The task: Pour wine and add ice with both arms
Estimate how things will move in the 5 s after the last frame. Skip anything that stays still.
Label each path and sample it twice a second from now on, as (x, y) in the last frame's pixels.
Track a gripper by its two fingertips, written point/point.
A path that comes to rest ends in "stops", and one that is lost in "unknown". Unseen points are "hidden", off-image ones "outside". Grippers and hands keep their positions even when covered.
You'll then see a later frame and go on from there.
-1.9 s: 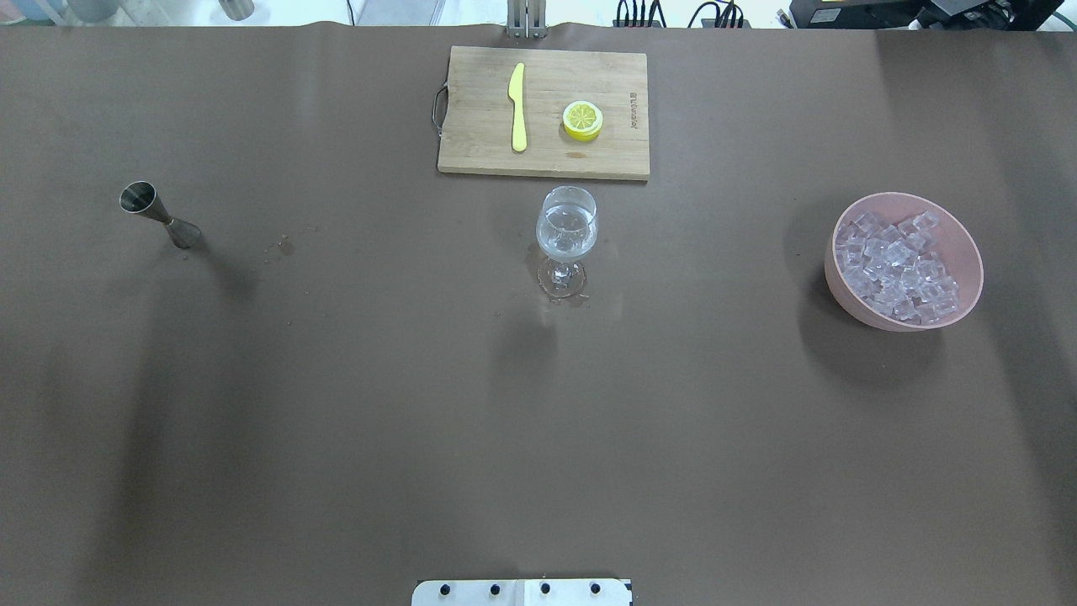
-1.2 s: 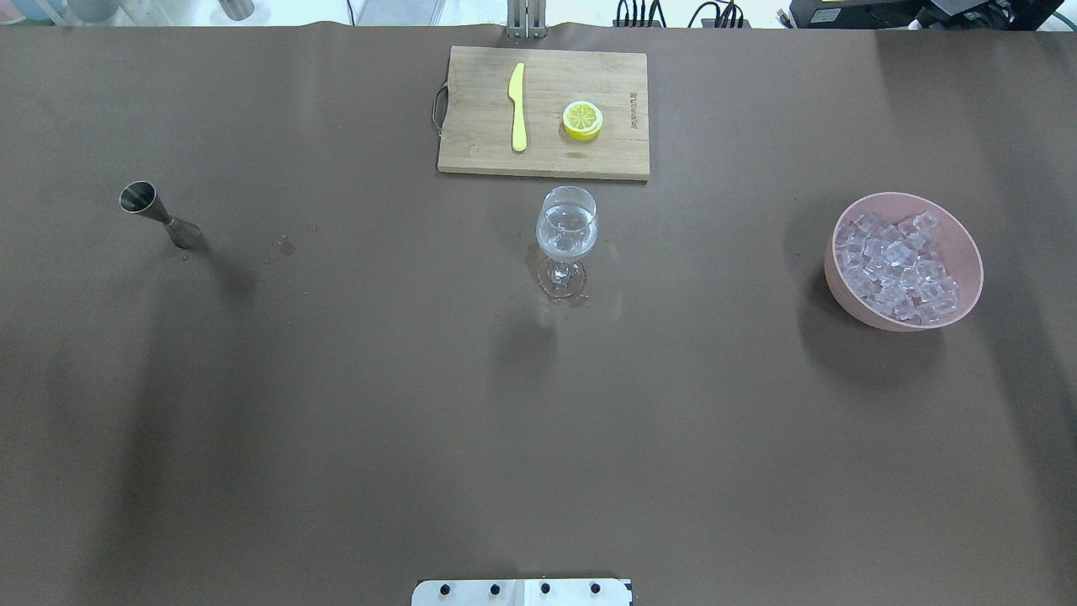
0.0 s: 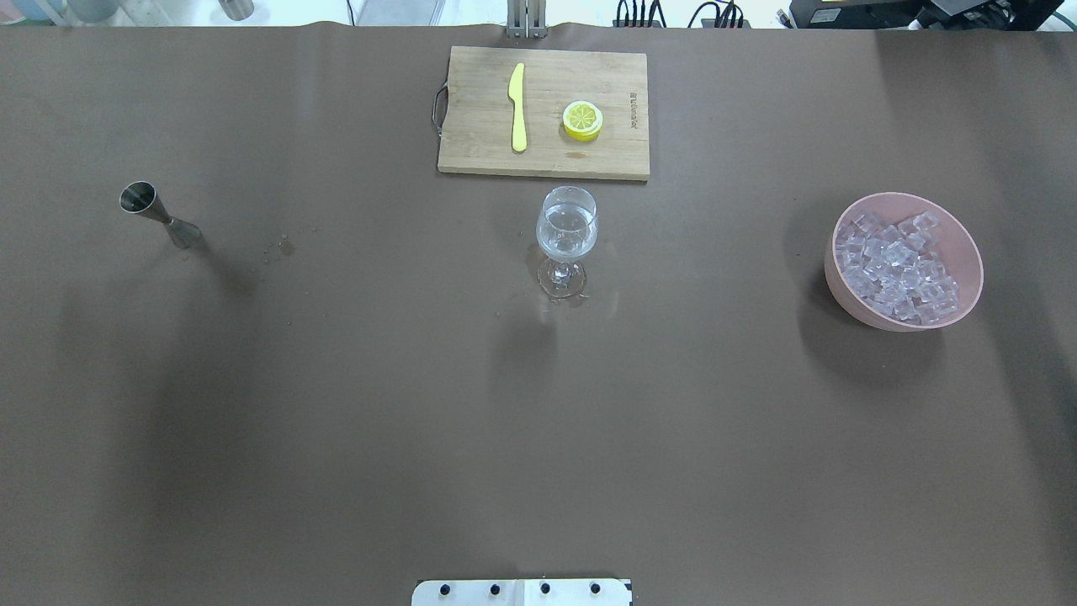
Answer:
robot's left gripper: outside outside (33, 104)/(91, 117) (111, 166)/(176, 169) (65, 165)/(141, 168) (80, 191)/(154, 188) (93, 212)/(160, 202) (112, 217)/(177, 207) (127, 220)/(191, 211) stops

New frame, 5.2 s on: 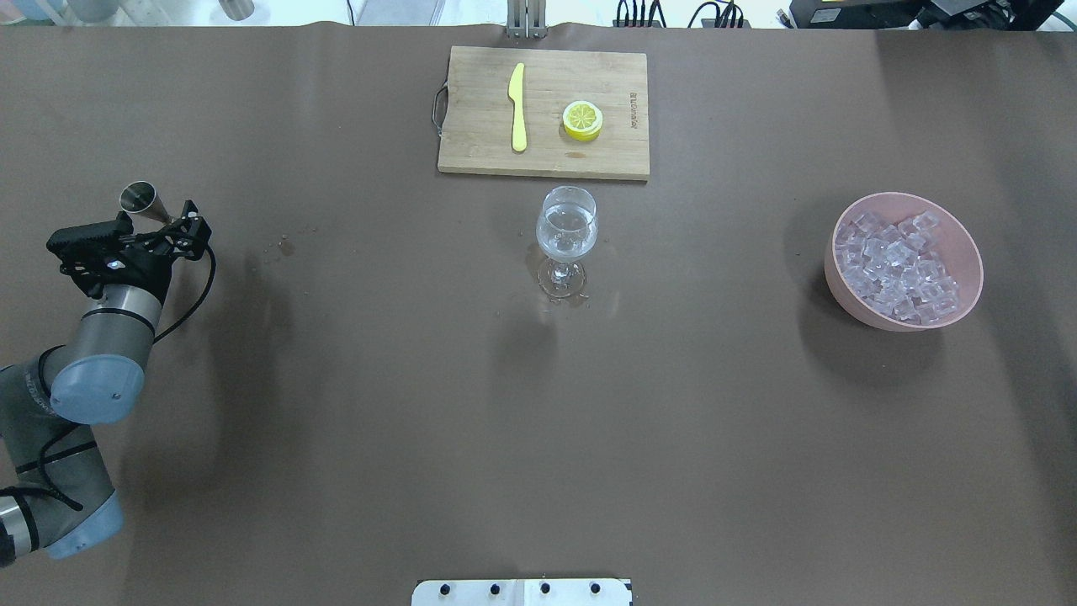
steel jigger: (163, 217) (163, 217) (163, 217) (163, 217) (163, 217) (166, 211) (186, 198) (235, 193) (296, 225) (355, 253) (415, 272)
robot's left gripper: (131, 214)/(193, 204) (134, 211)/(196, 202) (139, 210)/(195, 202) (159, 205)/(186, 201) (157, 205)/(185, 200) (164, 202)/(179, 200) (188, 183)/(204, 183) (245, 183)/(260, 185) (314, 222)/(327, 226) (367, 243)/(379, 250) (436, 275)/(446, 286)

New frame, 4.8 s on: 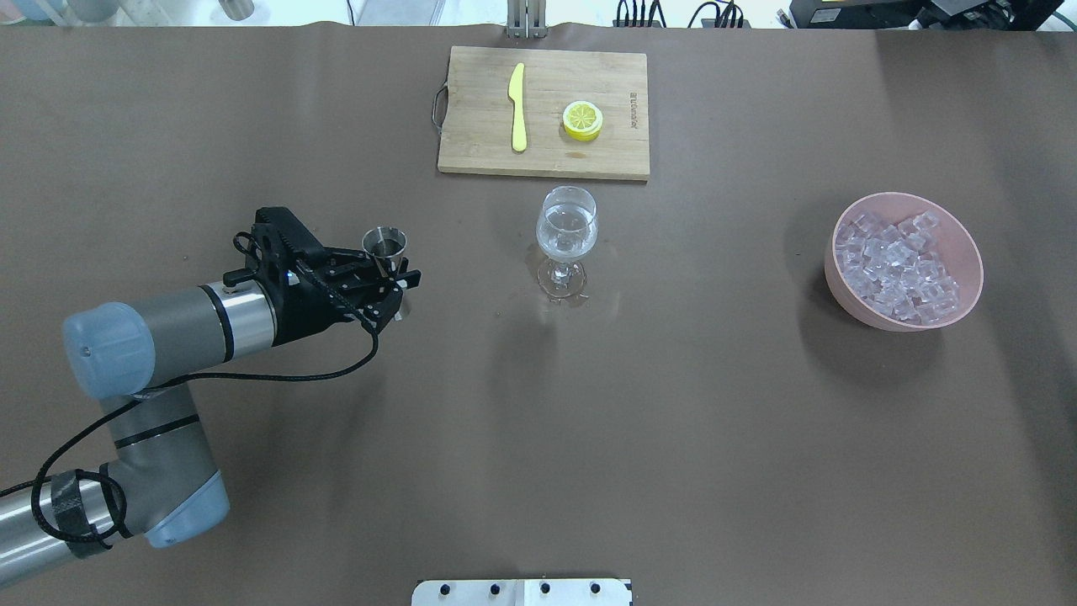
steel jigger: (390, 269) (453, 275) (515, 276) (522, 275) (529, 275) (535, 273) (529, 260) (524, 246) stops
robot's left gripper: (412, 266)/(422, 276) (478, 273)/(488, 285) (528, 275)/(539, 288) (544, 271)/(556, 284) (542, 274)/(554, 287) (541, 268)/(553, 281) (529, 245)/(542, 258) stops

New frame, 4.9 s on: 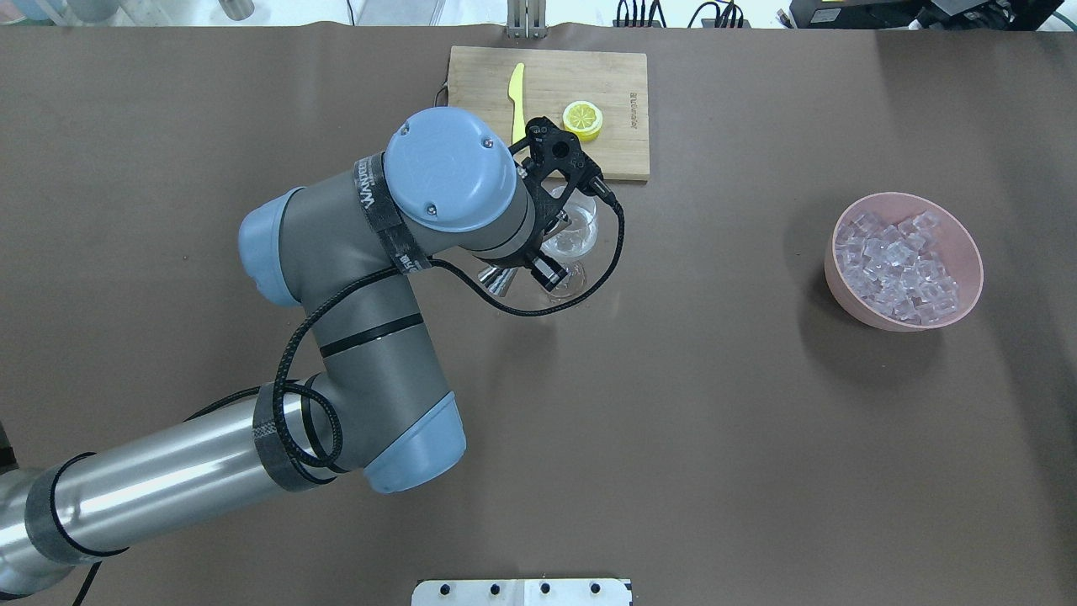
steel jigger: (527, 251) (528, 245) (528, 244) hidden hidden hidden hidden hidden (522, 212) hidden hidden
robot's left gripper: (523, 247)/(536, 259) (521, 246)/(534, 259) (524, 243)/(536, 256) (518, 241)/(530, 254) (519, 233)/(531, 247) (509, 222)/(521, 237) (503, 212)/(514, 228) (492, 207)/(503, 223) (503, 200)/(513, 217) (511, 202)/(522, 218) (524, 189)/(536, 206)

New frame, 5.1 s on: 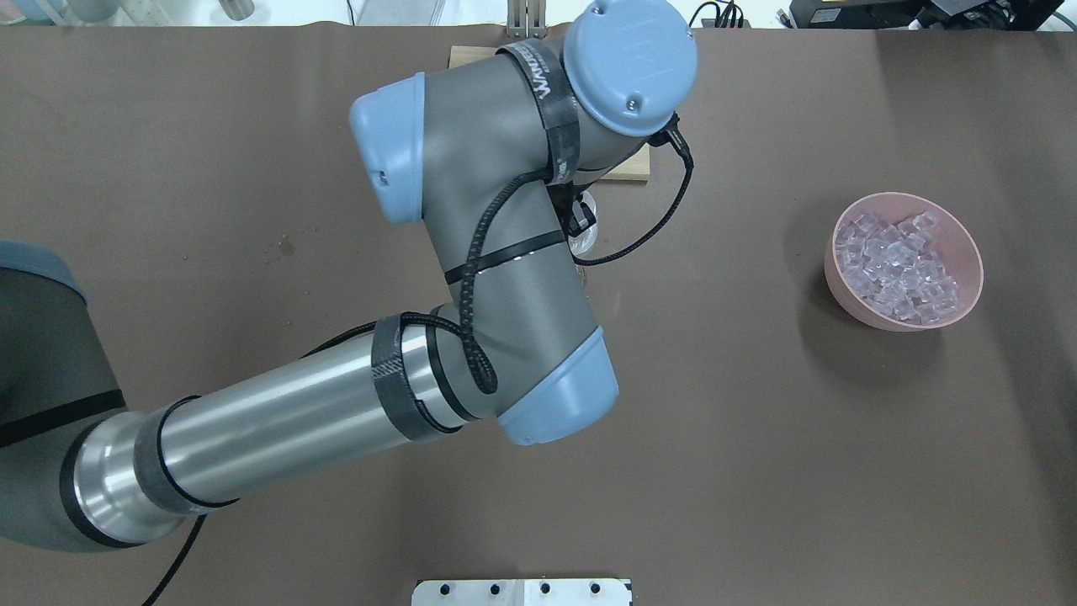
steel jigger: hidden (495, 167) (389, 157) (273, 146) (156, 136) (109, 137) (127, 167) (189, 209) (202, 190) stops
robot's left gripper: (522, 187)/(534, 203) (493, 166)/(506, 180) (381, 131)/(395, 143) (250, 105)/(264, 116) (166, 135)/(180, 144) (130, 133)/(143, 139) (148, 158)/(161, 162) (210, 204)/(224, 208) (200, 178)/(217, 180) (163, 174)/(179, 172) (203, 182)/(219, 179)

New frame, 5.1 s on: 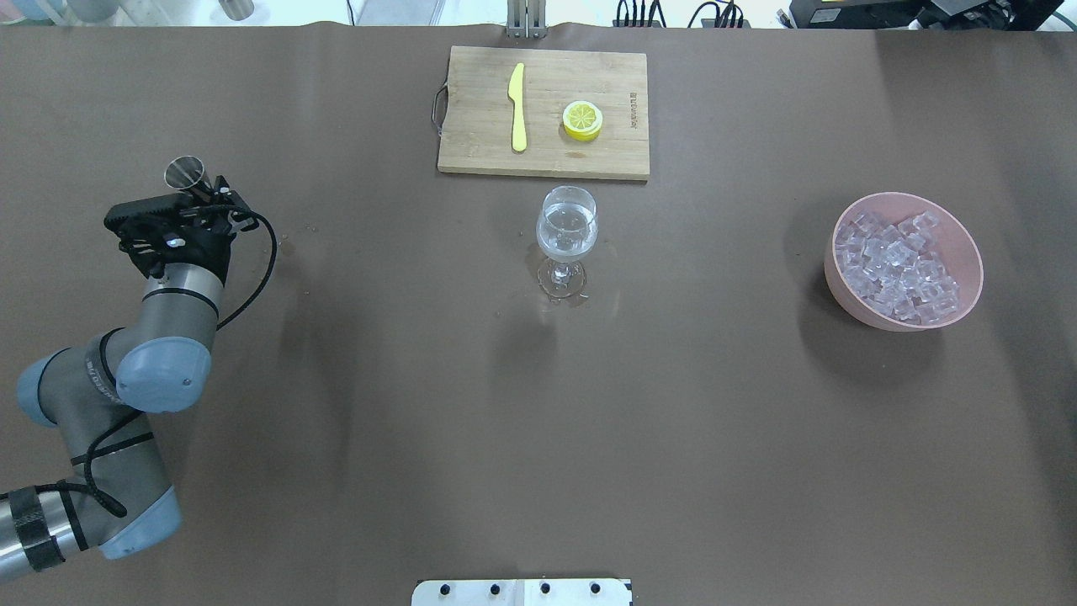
steel jigger: (207, 195) (237, 216) (267, 237) (290, 252) stops
robot's left gripper: (213, 184)/(229, 181) (278, 228)/(294, 226) (285, 240)/(300, 239) (286, 237)/(302, 236) (287, 235)/(303, 234) (273, 238)/(315, 235) (266, 238)/(329, 236) (251, 210)/(317, 211) (224, 172)/(294, 180) (139, 138)/(213, 162) outside/(54, 141)

